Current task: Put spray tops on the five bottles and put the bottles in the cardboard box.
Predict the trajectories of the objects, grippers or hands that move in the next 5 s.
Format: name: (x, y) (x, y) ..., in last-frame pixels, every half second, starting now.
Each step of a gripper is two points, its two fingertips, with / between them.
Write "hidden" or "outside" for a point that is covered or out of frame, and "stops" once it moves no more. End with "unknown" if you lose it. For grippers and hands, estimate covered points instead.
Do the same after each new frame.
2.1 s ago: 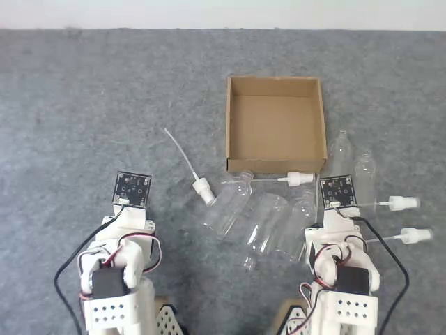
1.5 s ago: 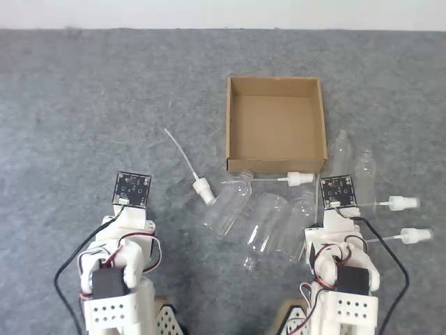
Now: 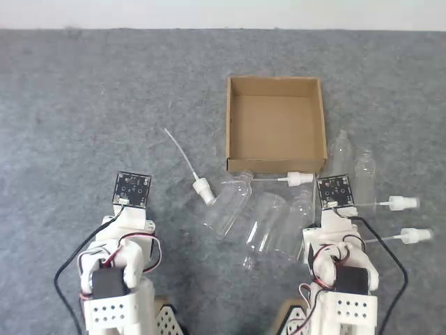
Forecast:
left gripper: (131, 198)/(137, 199) (131, 198)/(137, 199) (131, 198)/(137, 199) (131, 198)/(137, 199) (131, 198)/(137, 199) (131, 198)/(137, 199) (131, 198)/(137, 199) (131, 198)/(137, 199) (131, 198)/(137, 199) (130, 188)/(138, 201) (137, 173)/(148, 193)
right gripper: (327, 207)/(333, 207) (330, 205)/(336, 204) (353, 204)/(363, 204) (361, 164)/(385, 166) (357, 171)/(386, 174) (355, 174)/(384, 176) (354, 177)/(380, 179) (353, 181)/(377, 183) (391, 159)/(415, 164) outside outside

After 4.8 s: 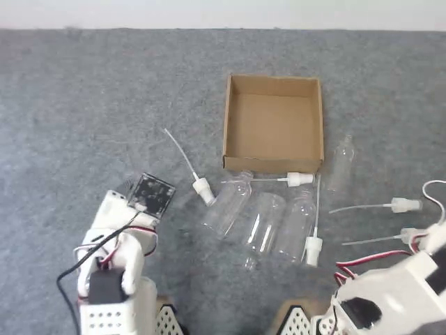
white spray top with tube: (194, 174) (194, 174) (193, 174) (190, 178) (190, 185) (190, 190) (190, 190) (177, 168) (181, 164) (184, 161) (187, 157)
left gripper: (129, 181)/(138, 202) (149, 161)/(164, 180) (165, 146)/(182, 165) (161, 154)/(175, 174) (158, 151)/(175, 175) (177, 163)/(195, 188) (194, 179)/(204, 201) (159, 174)/(167, 194) (170, 165)/(178, 181) (182, 155)/(189, 168) (190, 147)/(197, 156)

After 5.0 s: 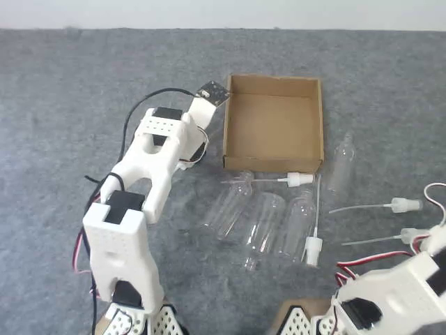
clear plastic bottle: hidden hidden hidden hidden hidden hidden hidden hidden (263, 137) (208, 185) (191, 196)
white spray top with tube: (187, 157) hidden hidden hidden hidden hidden hidden hidden (132, 122) (128, 98) (143, 96)
left gripper: (190, 147)/(197, 156) (173, 148)/(181, 154) (165, 164)/(174, 169) (164, 176)/(173, 181) (164, 176)/(174, 181) (164, 176)/(174, 181) (164, 163)/(174, 168) (163, 142)/(175, 146) (130, 100)/(151, 101) (104, 60)/(129, 57) (119, 57)/(142, 52)
right gripper: outside outside outside outside outside outside outside (420, 131)/(444, 138) (284, 138)/(309, 127) (192, 185)/(217, 165) (169, 194)/(196, 173)

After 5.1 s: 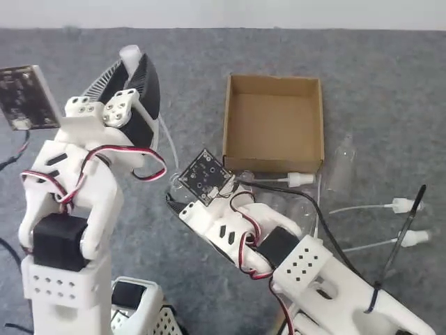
clear plastic bottle: (190, 195) (191, 195) (194, 192) (195, 191) (195, 191) (196, 191) (197, 193) (200, 188) (204, 178) stops
white spray top with tube: (146, 97) (148, 101) (142, 96) (148, 100) (163, 107) (159, 105) (165, 115) (179, 134) (192, 152) (195, 156) (196, 158)
left gripper: (124, 59)/(146, 53) (127, 63)/(148, 58) (120, 59)/(143, 55) (128, 64)/(149, 59) (145, 70)/(166, 66) (140, 69)/(161, 65) (146, 80)/(167, 76) (161, 95)/(182, 94) (173, 106)/(198, 109) (148, 96)/(167, 96) (154, 100)/(172, 100)
right gripper: (167, 193)/(194, 172) (168, 192)/(195, 171) (172, 188)/(198, 168) (174, 186)/(199, 167) (174, 186)/(199, 167) (174, 188)/(200, 168) (175, 190)/(201, 169) (177, 182)/(202, 163) (178, 168)/(203, 150) stops

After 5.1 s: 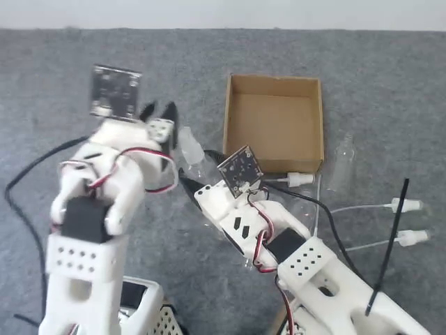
clear plastic bottle: (205, 177) (220, 145) (212, 128) (220, 141) (237, 120) (254, 82) (247, 90) (247, 94) stops
white spray top with tube: (197, 158) (213, 121) (203, 102) (211, 117) (233, 98) (254, 61) (246, 70) (246, 74) (246, 74) (248, 75) (250, 75)
left gripper: (155, 101)/(173, 101) (151, 130)/(189, 138) (183, 151)/(227, 174) (186, 149)/(228, 177) (179, 147)/(207, 165) (165, 145)/(170, 146) stops
right gripper: (180, 168)/(204, 150) (195, 131)/(224, 119) (185, 116)/(217, 101) (190, 129)/(224, 113) (210, 104)/(243, 93) (233, 61)/(263, 57) (229, 70)/(257, 66) (229, 75)/(256, 70) (229, 75)/(256, 70) (230, 75)/(258, 70) (232, 73)/(261, 70)

